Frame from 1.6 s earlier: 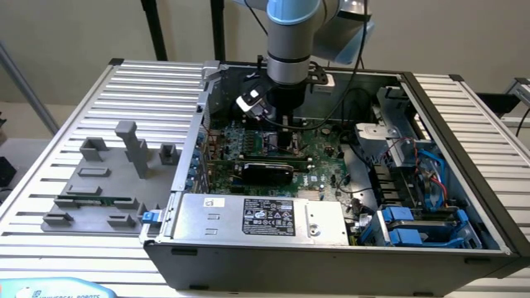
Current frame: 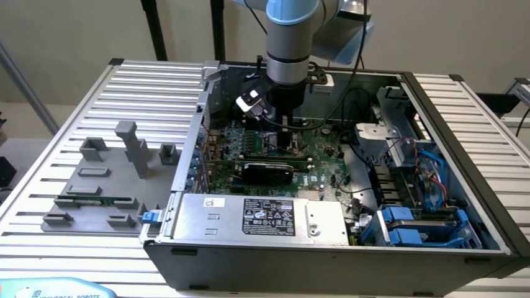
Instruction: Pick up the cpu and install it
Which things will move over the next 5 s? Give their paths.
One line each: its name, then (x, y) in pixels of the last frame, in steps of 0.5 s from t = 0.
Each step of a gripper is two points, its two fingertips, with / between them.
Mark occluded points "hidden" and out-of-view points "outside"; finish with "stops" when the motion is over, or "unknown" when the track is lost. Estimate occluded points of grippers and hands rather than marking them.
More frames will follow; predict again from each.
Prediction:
gripper: (282, 152)/(281, 138) (282, 153)/(281, 137) (282, 152)/(281, 136) (282, 151)/(282, 135) (283, 148)/(282, 132) (283, 144)/(282, 133) (283, 141)/(282, 137) stops

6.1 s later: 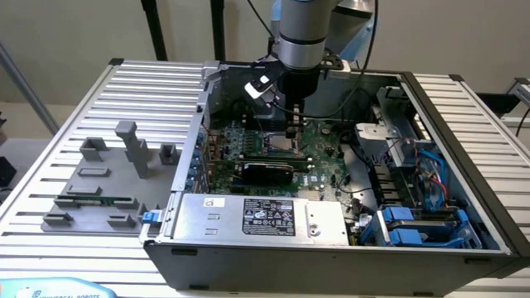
gripper: (291, 137)/(291, 137) (299, 134)/(299, 134) (309, 130)/(309, 130) (319, 128)/(319, 128) (327, 128)/(327, 128) (328, 131)/(328, 130) (327, 133)/(327, 133) (325, 134)/(325, 134) (321, 134)/(321, 134) (314, 134)/(314, 133) (307, 133)/(307, 133)

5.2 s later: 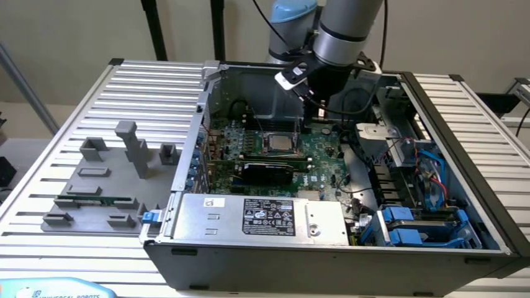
metal CPU socket load plate: (296, 134) (285, 141) (281, 143) stops
gripper: (304, 133)/(304, 133) (296, 133)/(296, 132) (287, 132)/(287, 132) (278, 132)/(278, 132) (267, 132)/(267, 132) (256, 132)/(256, 132) (246, 131)/(246, 131) (242, 131)/(242, 131) stops

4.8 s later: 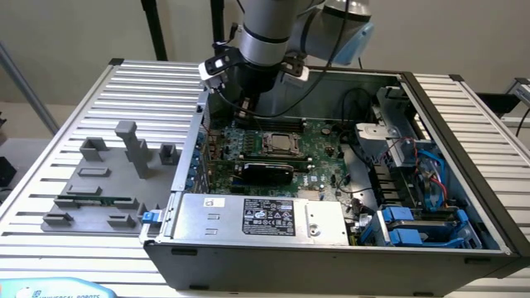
gripper: (243, 128)/(243, 128) (243, 127)/(244, 127) (244, 126)/(244, 126) (245, 124)/(245, 124) (245, 122)/(245, 122) (245, 119)/(245, 119) (245, 116)/(245, 116) (245, 113)/(245, 113) (246, 112)/(247, 112) (251, 112)/(252, 112) (259, 113)/(259, 112)

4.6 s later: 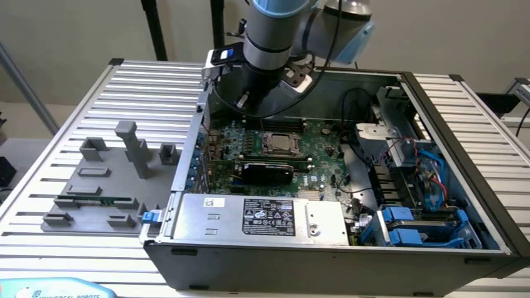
thin metal socket lever: (262, 121) (269, 122) (275, 123) (277, 125) (278, 127) (279, 128) (279, 129) (280, 130) stops
gripper: (253, 112)/(253, 112) (261, 113)/(261, 112) (270, 114)/(270, 114) (270, 118)/(270, 118) (269, 121)/(269, 121) (269, 122)/(269, 122) (270, 122)/(270, 122) (273, 123)/(273, 123) (276, 124)/(276, 124) (279, 125)/(279, 125) (282, 127)/(282, 126)

